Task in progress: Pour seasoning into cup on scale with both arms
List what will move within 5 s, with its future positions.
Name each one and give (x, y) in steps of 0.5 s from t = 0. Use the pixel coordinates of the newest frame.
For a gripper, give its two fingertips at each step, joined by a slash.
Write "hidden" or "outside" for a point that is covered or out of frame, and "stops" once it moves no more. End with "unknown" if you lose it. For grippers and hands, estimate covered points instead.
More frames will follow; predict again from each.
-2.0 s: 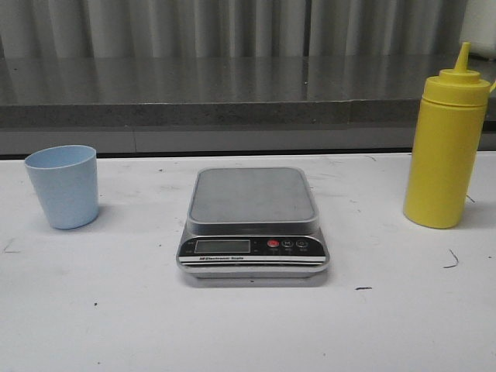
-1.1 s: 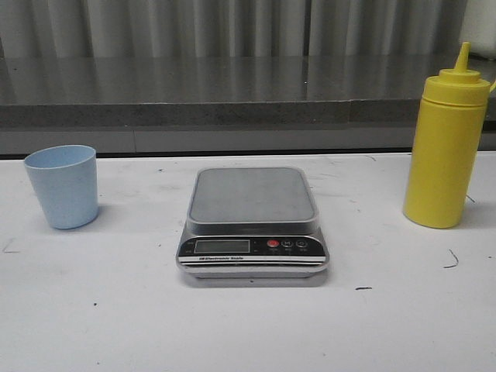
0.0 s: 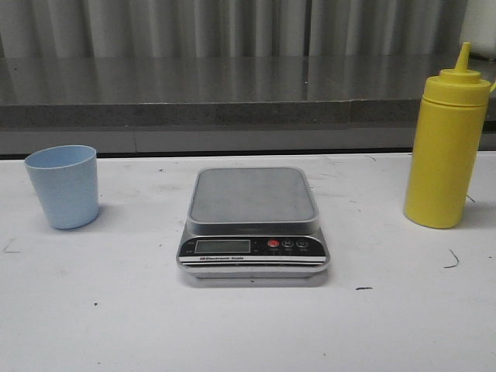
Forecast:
light blue cup: (65, 187) (65, 187) (65, 187) (65, 187) (65, 187) (65, 187) (70, 185) (143, 124) (230, 138) (245, 152) (247, 156)
robot's left gripper: outside outside outside outside/(1, 131) (13, 171)/(56, 177) (34, 199)/(71, 204) (59, 203)/(62, 204) (110, 134)/(112, 134) (217, 153)/(219, 153) (232, 169)/(235, 169) (226, 169)/(240, 171)

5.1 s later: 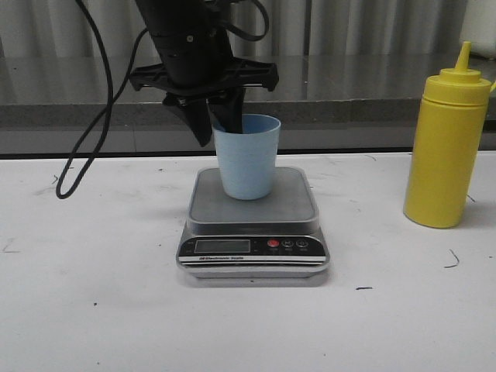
yellow squeeze bottle: (446, 147) (446, 147) (446, 147) (446, 147) (446, 147) (446, 147) (446, 147) (446, 147) (446, 147) (443, 145) (424, 116)
robot's left gripper: (223, 169)/(243, 171) (209, 72)/(240, 74) outside outside outside outside outside stops
robot's right gripper: outside outside outside outside outside outside outside outside (467, 223)/outside (443, 212)/outside (444, 212)/(490, 211)

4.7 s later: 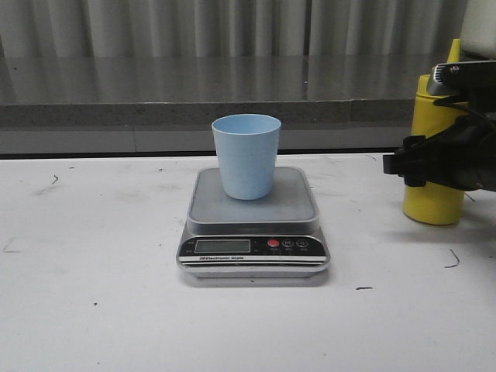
yellow squeeze bottle: (441, 144) (408, 91) (377, 50) (357, 58) (348, 53) (339, 48) (342, 45) (407, 42) (438, 80) (455, 121) (448, 133)
robot's right gripper: (444, 212)/(489, 211) (437, 178)/(480, 168) (400, 142)/(416, 106) (403, 136)/(388, 97) (380, 111)/(354, 77) (378, 109)/(352, 77) (376, 125)/(368, 84) (415, 131)/(448, 103) (490, 158)/outside (457, 191)/(492, 186) (449, 204)/(483, 199)

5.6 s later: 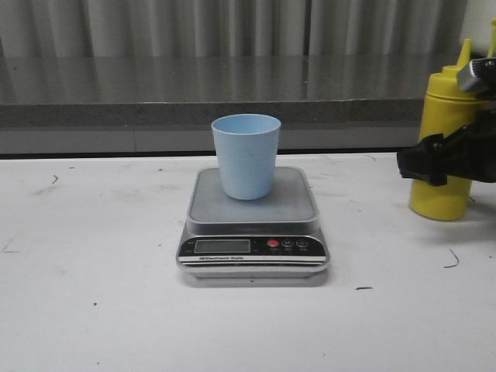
robot's right gripper: (445, 211)/(485, 205) (477, 222)/outside outside outside outside outside outside outside outside stops

